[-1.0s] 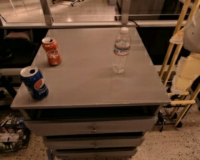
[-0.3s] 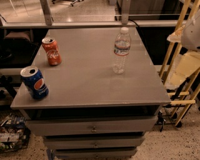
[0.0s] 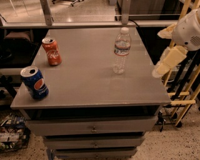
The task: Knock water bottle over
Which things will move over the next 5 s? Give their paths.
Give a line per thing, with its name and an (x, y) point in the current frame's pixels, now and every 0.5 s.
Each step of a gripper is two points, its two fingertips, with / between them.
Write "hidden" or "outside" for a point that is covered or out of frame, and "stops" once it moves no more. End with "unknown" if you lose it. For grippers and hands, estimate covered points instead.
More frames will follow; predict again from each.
clear plastic water bottle: (121, 52) (121, 52) (121, 52) (121, 52) (119, 52) (118, 52) (118, 50) (118, 47) (118, 44) (115, 51) (111, 58)
robot gripper: (155, 74)/(158, 34) (143, 64)/(150, 31) (135, 60)/(141, 30) (129, 58)/(134, 31) (122, 55)/(128, 34) (116, 52)/(122, 36) (113, 50)/(118, 36) (113, 49)/(115, 33) (112, 48)/(112, 31) (109, 57)/(105, 41) (105, 65)/(101, 50)

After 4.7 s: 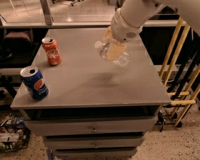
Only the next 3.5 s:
clear plastic water bottle: (113, 54) (110, 61) (109, 64) (108, 66) (108, 67) (108, 67) (109, 68) (110, 69)
robot gripper: (107, 60)/(103, 44) (104, 67)/(100, 52) (103, 72)/(98, 56) (102, 75)/(97, 59) (102, 78)/(96, 62) (101, 78)/(96, 62) (106, 82)/(92, 58) (110, 85)/(89, 54)

